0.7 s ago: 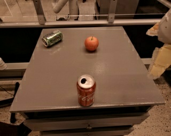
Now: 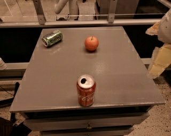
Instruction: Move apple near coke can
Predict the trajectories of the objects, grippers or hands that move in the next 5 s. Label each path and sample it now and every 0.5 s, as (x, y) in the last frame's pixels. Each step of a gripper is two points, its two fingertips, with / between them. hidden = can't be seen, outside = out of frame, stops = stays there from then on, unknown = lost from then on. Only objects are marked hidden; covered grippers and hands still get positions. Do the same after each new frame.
red apple: (92, 44) (92, 44) (92, 44) (92, 44) (92, 44) (92, 44) (92, 44) (92, 43) (92, 42) (95, 42) (100, 46)
white robot gripper with yellow fingers: (150, 76)/(146, 32) (139, 70)/(138, 32) (126, 62)/(129, 30) (112, 54)/(119, 27) (101, 50)/(111, 27) (93, 49)/(105, 29) (89, 49)/(102, 31) (87, 48)/(93, 37) (87, 47)/(91, 39) (90, 47)/(94, 38) (96, 52)/(100, 41)

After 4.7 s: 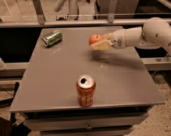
red apple: (96, 41) (102, 48) (108, 55) (114, 63) (114, 73) (111, 77) (109, 80) (108, 82) (108, 87) (109, 86) (109, 86)
white robot gripper with yellow fingers: (91, 47)/(96, 37) (98, 55)/(102, 43) (105, 63)/(108, 49) (111, 72)/(113, 56) (112, 81)/(113, 64) (109, 86)/(110, 68) (107, 90)/(108, 71) (108, 94)/(108, 71) (114, 103)/(107, 69) (115, 103)/(109, 69) (124, 92)/(120, 60)

